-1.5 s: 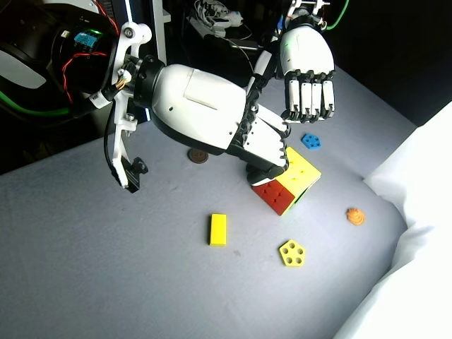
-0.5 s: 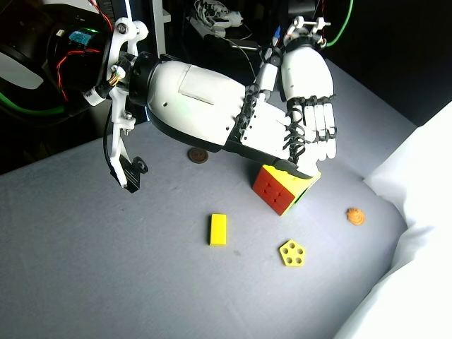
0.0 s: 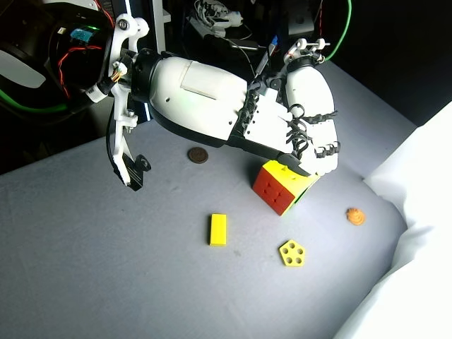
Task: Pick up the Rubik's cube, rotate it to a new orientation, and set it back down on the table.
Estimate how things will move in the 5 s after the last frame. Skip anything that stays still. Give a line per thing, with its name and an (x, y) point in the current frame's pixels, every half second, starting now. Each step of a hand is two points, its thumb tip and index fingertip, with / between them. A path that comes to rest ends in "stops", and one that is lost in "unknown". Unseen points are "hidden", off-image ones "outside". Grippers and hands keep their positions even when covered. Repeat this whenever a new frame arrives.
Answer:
Rubik's cube: (286, 181) (286, 181) (286, 181) (286, 181) (286, 181) (286, 181) (286, 181) (286, 180) (285, 175) (282, 164) (284, 156)
left robot hand: (244, 120)/(311, 148) (243, 115)/(312, 142) (242, 110)/(312, 136) (241, 106)/(313, 131) (241, 107)/(311, 132) (240, 107)/(310, 134) (240, 108)/(309, 134) (240, 107)/(308, 135) (239, 107)/(307, 135) (237, 109)/(304, 136) (235, 113)/(307, 131)
right robot hand: (260, 134)/(305, 174) (262, 143)/(309, 184) (265, 151)/(314, 193) (267, 159)/(317, 200) (267, 161)/(319, 203) (268, 163)/(320, 206) (268, 163)/(321, 207) (268, 163)/(316, 203) (268, 156)/(308, 192) (267, 143)/(305, 182) (270, 131)/(310, 175)

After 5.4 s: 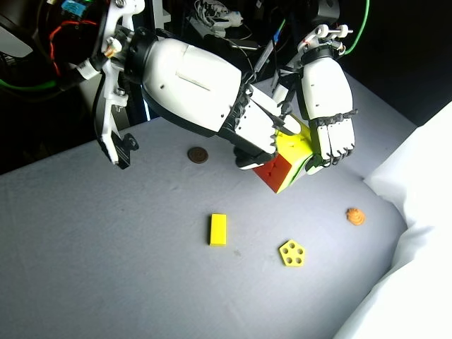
Rubik's cube: (282, 153) (284, 151) (284, 151) (286, 151) (288, 151) (290, 151) (293, 151) (295, 150) (297, 150) (300, 150) (305, 150)
left robot hand: (235, 113)/(299, 131) (230, 110)/(277, 126) (231, 109)/(273, 126) (235, 108)/(275, 123) (236, 112)/(277, 126) (238, 118)/(275, 130) (239, 123)/(276, 135) (240, 125)/(276, 137) (240, 125)/(275, 138) (240, 125)/(273, 139) (243, 128)/(276, 140)
right robot hand: (270, 129)/(309, 172) (270, 127)/(310, 171) (271, 127)/(311, 171) (271, 127)/(313, 171) (273, 128)/(315, 171) (273, 129)/(316, 171) (273, 131)/(319, 171) (274, 132)/(321, 170) (276, 132)/(325, 170) (278, 132)/(329, 169) (282, 133)/(335, 168)

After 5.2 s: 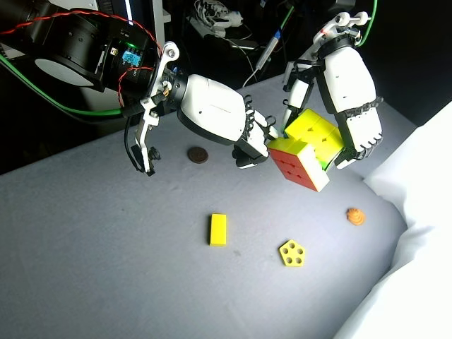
Rubik's cube: (307, 150) (310, 149) (311, 149) (310, 149) (308, 149) (305, 150) (302, 152) (290, 158) (276, 166) (274, 172) (272, 172)
left robot hand: (244, 130)/(278, 141) (249, 136)/(280, 146) (251, 138)/(280, 148) (250, 133)/(279, 144) (249, 128)/(278, 140) (254, 117)/(288, 130) (266, 96)/(314, 112) (274, 92)/(323, 117) (275, 84)/(331, 106) stops
right robot hand: (284, 133)/(338, 167) (286, 134)/(340, 167) (288, 134)/(343, 167) (286, 133)/(340, 167) (283, 132)/(338, 167) (280, 132)/(335, 168) (277, 134)/(331, 168) (268, 139)/(317, 175) (258, 147)/(305, 186) (256, 152)/(308, 191) (253, 153)/(310, 191)

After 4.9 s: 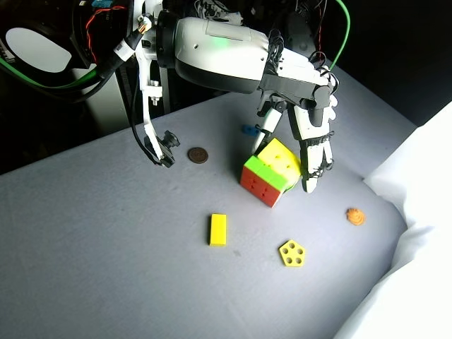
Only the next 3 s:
right robot hand: (253, 153)/(309, 191) (252, 151)/(311, 190) (251, 152)/(311, 189) (253, 145)/(317, 186) (255, 137)/(323, 180) (253, 127)/(320, 175) (244, 120)/(304, 171)

